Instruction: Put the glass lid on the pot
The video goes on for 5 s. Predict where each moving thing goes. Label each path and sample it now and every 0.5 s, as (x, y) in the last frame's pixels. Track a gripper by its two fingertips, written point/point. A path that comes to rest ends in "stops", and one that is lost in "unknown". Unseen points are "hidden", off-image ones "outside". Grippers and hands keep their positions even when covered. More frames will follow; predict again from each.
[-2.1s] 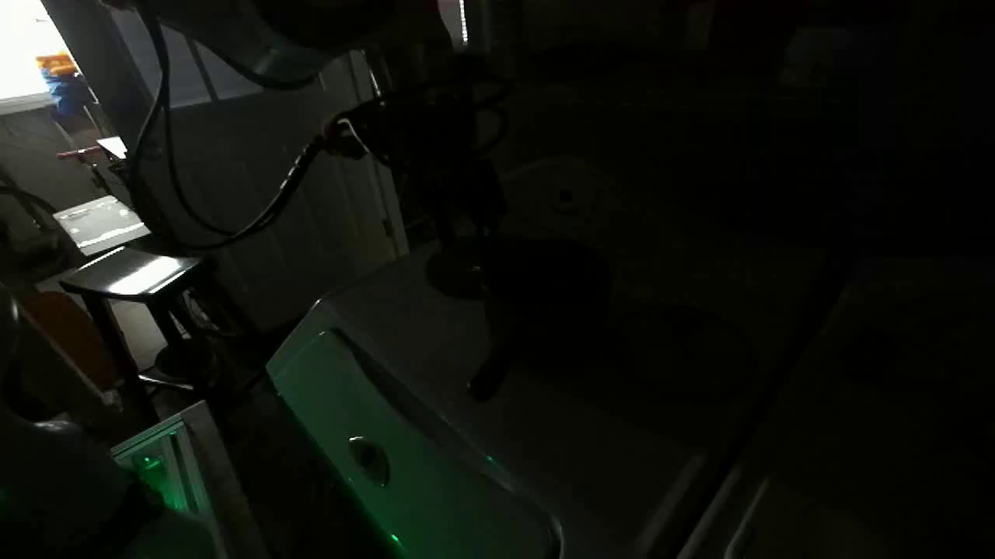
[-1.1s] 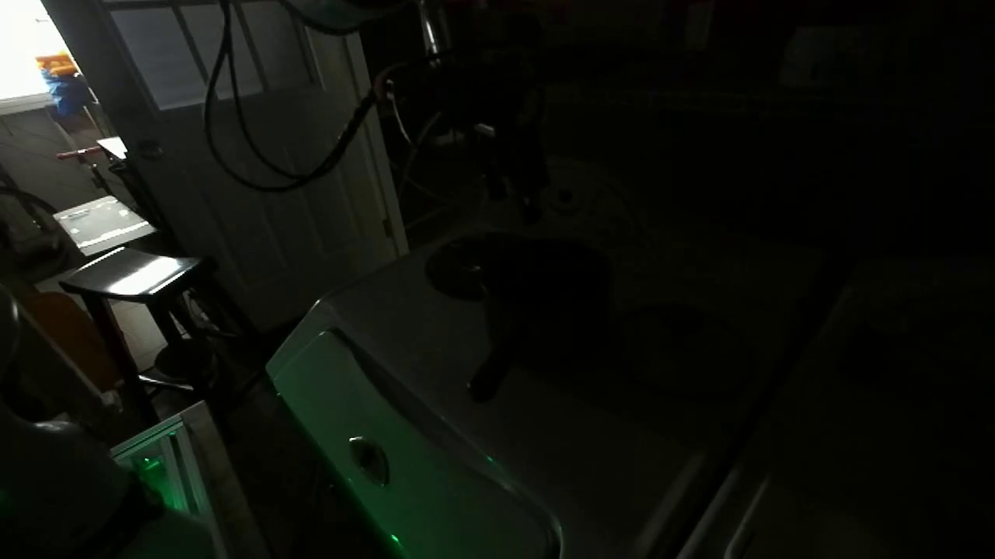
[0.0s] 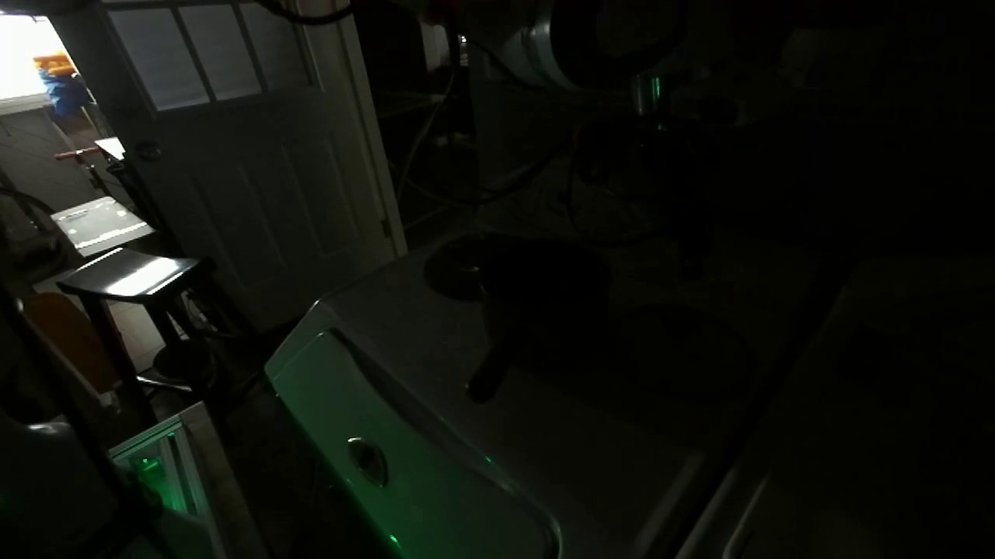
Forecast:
glass lid: (686, 349) (686, 349) (686, 349) (686, 349) (686, 349) (686, 349) (686, 349) (686, 348) (690, 319) (693, 278) (667, 249)
robot gripper: (670, 258)/(690, 279) (680, 290)/(697, 314) (682, 302)/(698, 327) (681, 311)/(697, 336) (680, 318)/(695, 341) (683, 323)/(692, 338) (684, 328)/(690, 336) (683, 327)/(689, 335) (687, 298)/(693, 306) (692, 256)/(698, 263) (664, 225)/(672, 232)

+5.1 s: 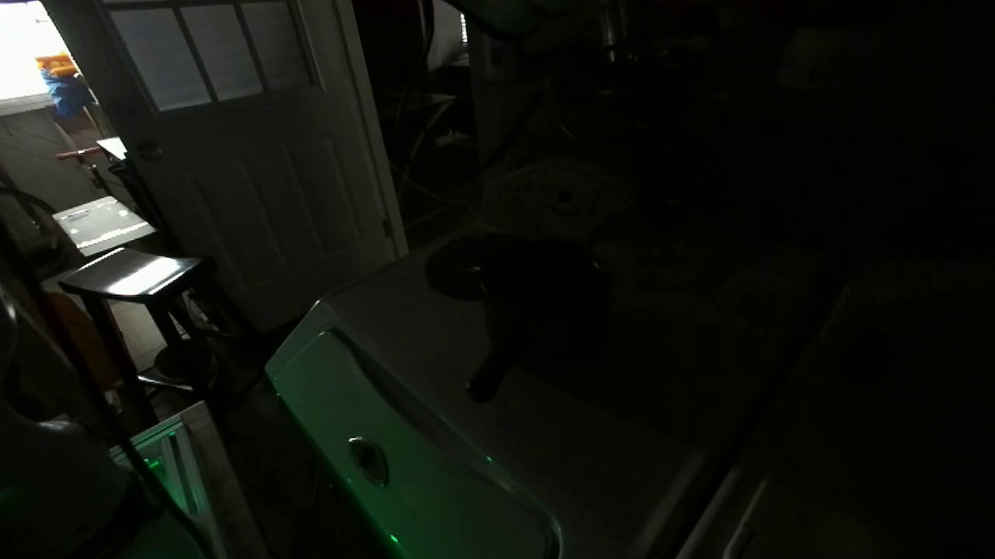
glass lid: (664, 245) (609, 248) (555, 259) (545, 261) (543, 261) (541, 266) stops
robot gripper: (661, 220)/(669, 228) (606, 223)/(615, 229) (550, 234)/(561, 241) (540, 237)/(551, 244) (537, 238)/(548, 244) (535, 241)/(546, 248) (535, 242)/(546, 248) (535, 242)/(546, 248) (538, 245)/(549, 252) stops

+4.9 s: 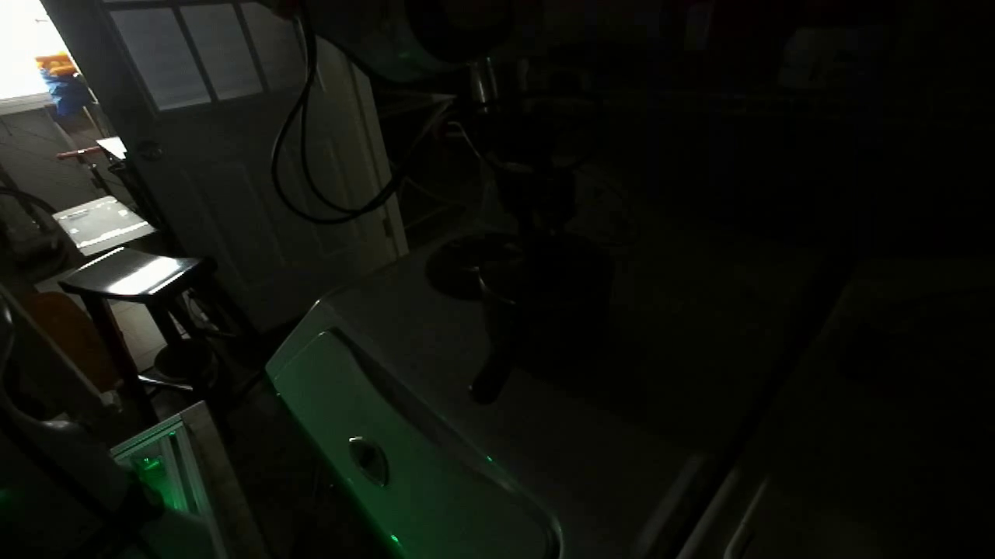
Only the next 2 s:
robot gripper: (538, 248)/(549, 255) (527, 242)/(558, 254) (519, 210)/(563, 220) (513, 169)/(555, 181) (505, 149)/(546, 160)

